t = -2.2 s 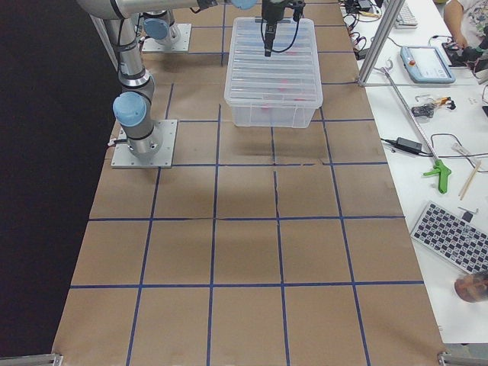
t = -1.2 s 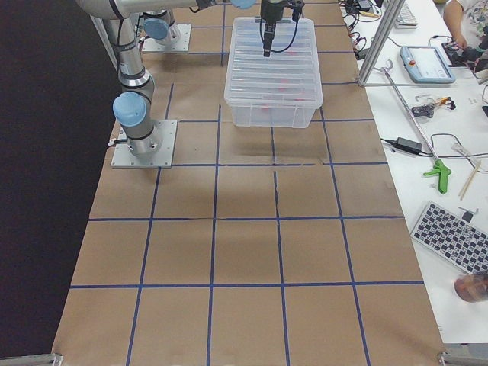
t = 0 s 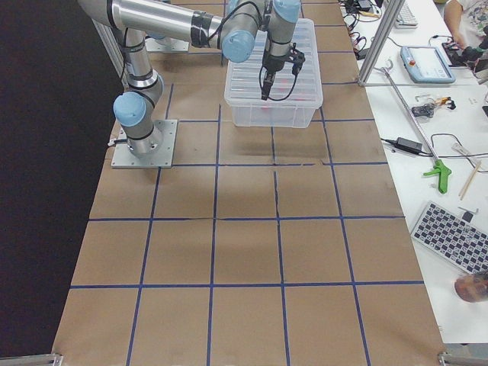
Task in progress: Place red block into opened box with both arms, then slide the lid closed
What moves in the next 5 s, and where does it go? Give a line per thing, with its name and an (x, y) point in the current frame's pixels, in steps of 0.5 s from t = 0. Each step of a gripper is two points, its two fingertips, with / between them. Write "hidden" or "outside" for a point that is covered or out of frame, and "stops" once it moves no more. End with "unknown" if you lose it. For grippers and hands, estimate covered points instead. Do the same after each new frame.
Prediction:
clear plastic box lid: (274, 61) (274, 61) (274, 61) (274, 67) (274, 74) (274, 80) (273, 87) (273, 93) stops
robot's left gripper: outside outside outside outside outside outside outside outside outside outside (277, 6)/(261, 5)
robot's right gripper: (268, 82)/(264, 98) (262, 94)/(257, 110) (263, 100)/(260, 116) (266, 106)/(266, 121) (266, 114)/(266, 129) (265, 124)/(264, 141) (263, 134)/(262, 151) (261, 142)/(260, 159) (262, 141)/(261, 158) (273, 115)/(271, 132) (276, 70)/(274, 86)

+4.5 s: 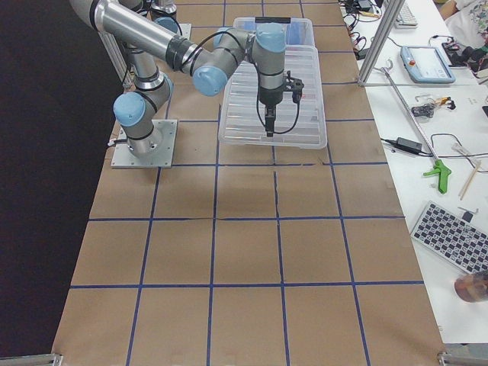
robot's left gripper: outside (277, 6)/(261, 5) (275, 16)/(260, 14) (274, 26)/(260, 25) (271, 30)/(260, 29) (270, 28)/(265, 28) (270, 17)/(264, 17) (269, 3)/(262, 2) (272, 17)/(265, 16) (274, 40)/(267, 40) (272, 50)/(266, 50)
robot's right gripper: (273, 115)/(271, 132) (276, 70)/(274, 86) (266, 39)/(264, 54) (265, 35)/(262, 50) (266, 36)/(264, 51) (270, 36)/(268, 51) stops

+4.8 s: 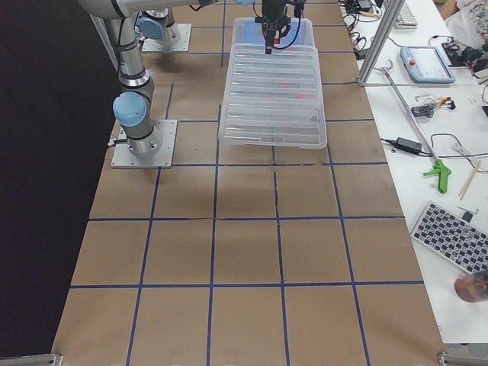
robot's left gripper: (273, 48)/(267, 48) (272, 53)/(266, 53) (274, 54)/(264, 53) (277, 34)/(260, 33) (278, 9)/(261, 10) outside outside outside stops
robot's right gripper: (270, 40)/(268, 54) (269, 40)/(268, 54) (270, 40)/(268, 55) (270, 40)/(268, 55) (271, 44)/(270, 59) (276, 79)/(275, 96) (268, 127)/(268, 146) (262, 155)/(261, 174) (257, 160)/(254, 179) (257, 153)/(253, 172) (257, 147)/(254, 166)

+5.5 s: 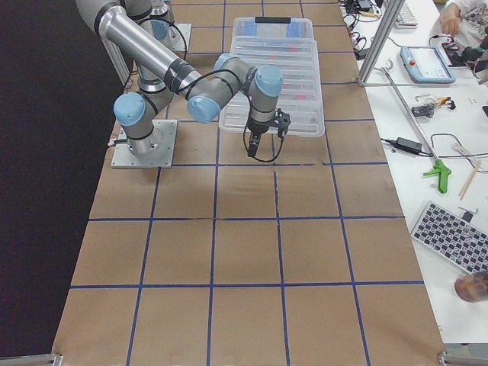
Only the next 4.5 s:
clear plastic box lid: (273, 85) (274, 79) (275, 73) (275, 67) (275, 65) stops
robot's right gripper: (255, 138)/(250, 157) (256, 129)/(253, 147) (258, 121)/(255, 139) (259, 115)/(256, 133) (260, 110)/(257, 128) (260, 106)/(258, 123) (268, 96)/(266, 114) (271, 60)/(269, 77) (267, 39)/(264, 54) (265, 39)/(263, 53)

